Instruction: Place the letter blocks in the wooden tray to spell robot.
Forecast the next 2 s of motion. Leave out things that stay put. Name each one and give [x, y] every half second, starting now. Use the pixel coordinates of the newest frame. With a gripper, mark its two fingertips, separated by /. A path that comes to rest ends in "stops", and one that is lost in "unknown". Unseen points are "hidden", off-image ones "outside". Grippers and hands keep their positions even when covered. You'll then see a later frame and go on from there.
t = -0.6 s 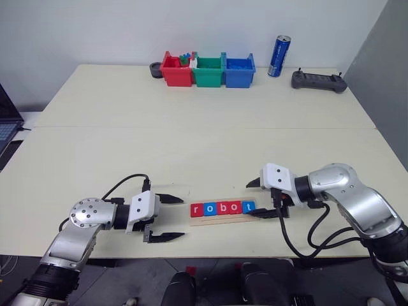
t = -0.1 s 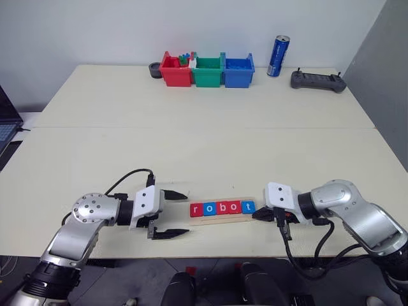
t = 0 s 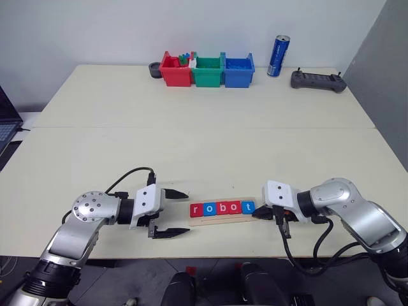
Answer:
right gripper: [252, 214]/[252, 215] [261, 211]/[261, 213] [264, 212]/[264, 214] [260, 217]/[260, 220] [263, 215]/[263, 220]

